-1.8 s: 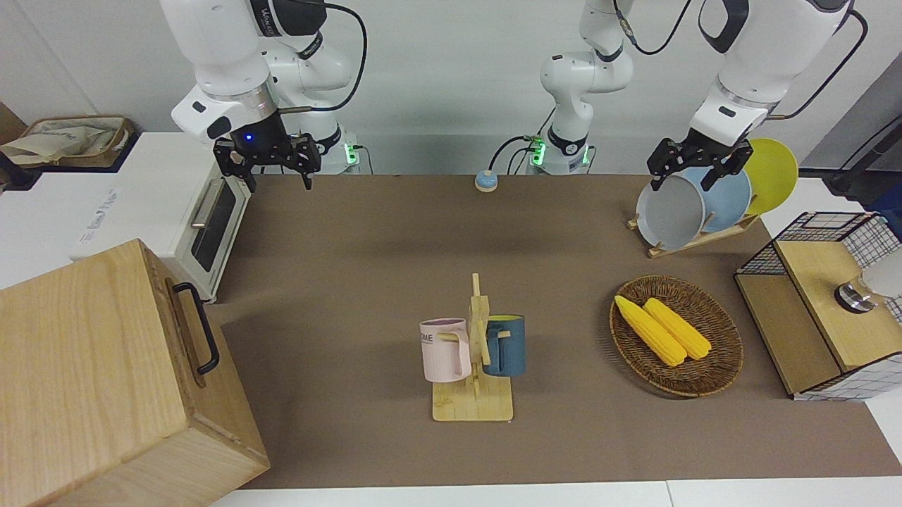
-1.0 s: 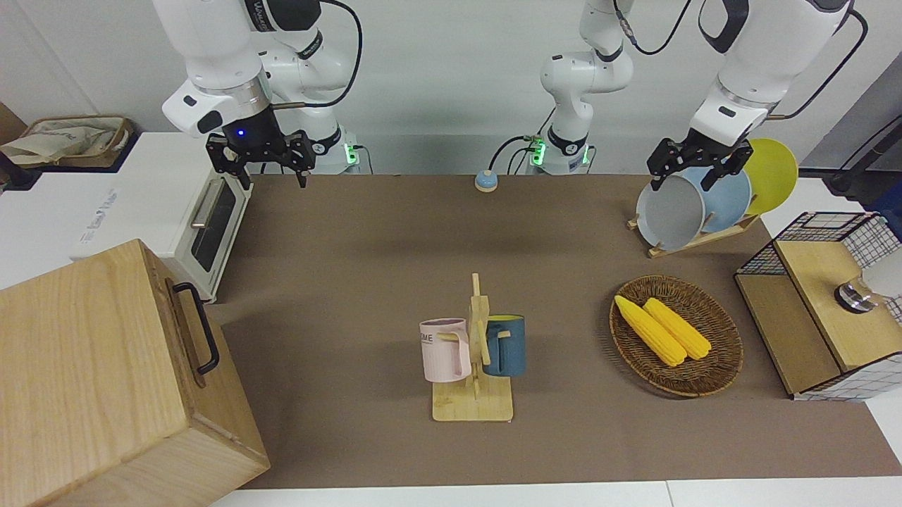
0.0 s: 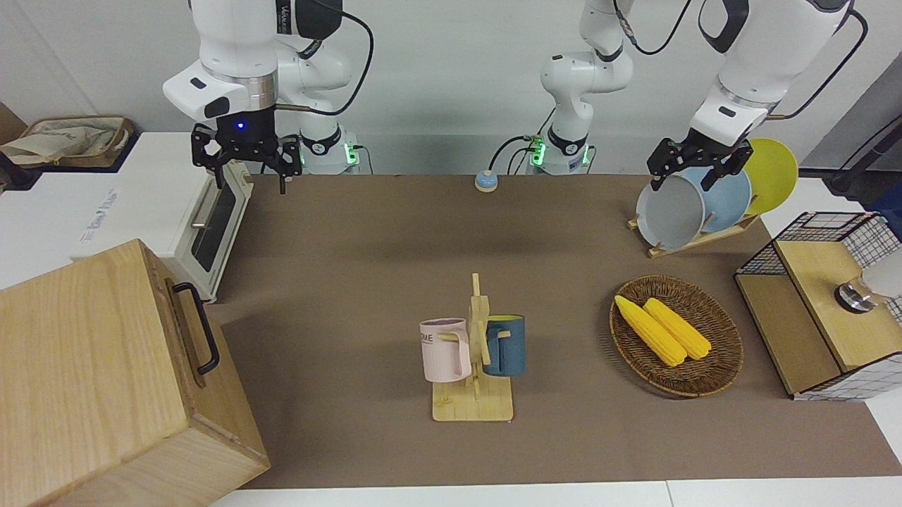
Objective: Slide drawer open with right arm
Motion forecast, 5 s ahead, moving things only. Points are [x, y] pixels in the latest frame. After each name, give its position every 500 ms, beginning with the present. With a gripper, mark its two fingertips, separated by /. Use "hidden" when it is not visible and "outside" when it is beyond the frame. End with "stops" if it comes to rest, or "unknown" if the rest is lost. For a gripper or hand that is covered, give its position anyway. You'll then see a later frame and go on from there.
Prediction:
wooden drawer with black handle: [118, 380] [118, 380] [118, 380] [118, 380] [118, 380] [118, 380] [118, 380] [118, 380] [120, 380] [172, 355] [224, 329]
robot's right gripper: [225, 185]/[282, 190] [214, 188]/[275, 201] [227, 219]/[279, 239] [224, 260]/[261, 284] [209, 284]/[239, 310] [182, 304]/[212, 330] [181, 317]/[206, 342] [184, 333]/[191, 339] [187, 335]/[192, 339] [244, 309]/[248, 313] [308, 280]/[311, 285]

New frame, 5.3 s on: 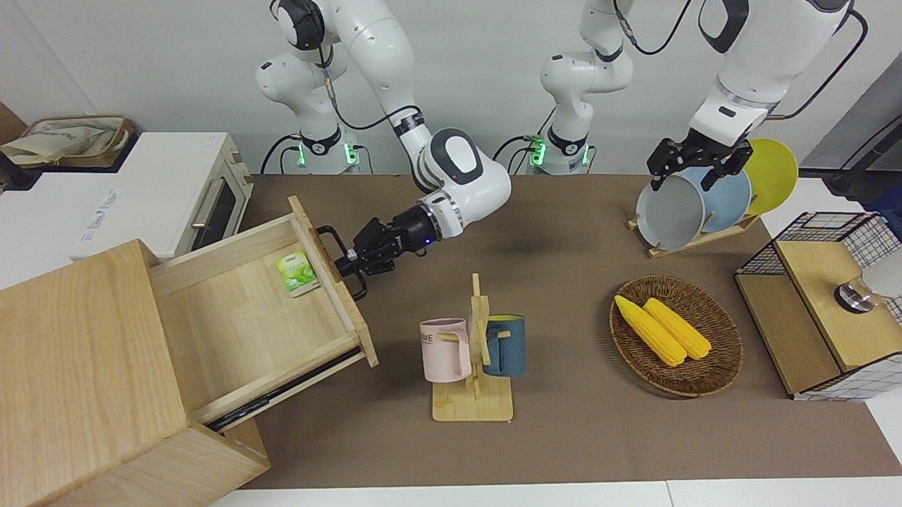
robot's right gripper: [336, 268]/[338, 273] [350, 262]/[352, 267] [356, 260]/[360, 268] [364, 242]/[374, 271] [378, 237]/[390, 265] [388, 213]/[410, 239] [358, 175]/[398, 197] [298, 159]/[349, 174] [250, 176]/[303, 180] [223, 194]/[277, 193] [209, 209]/[261, 207]

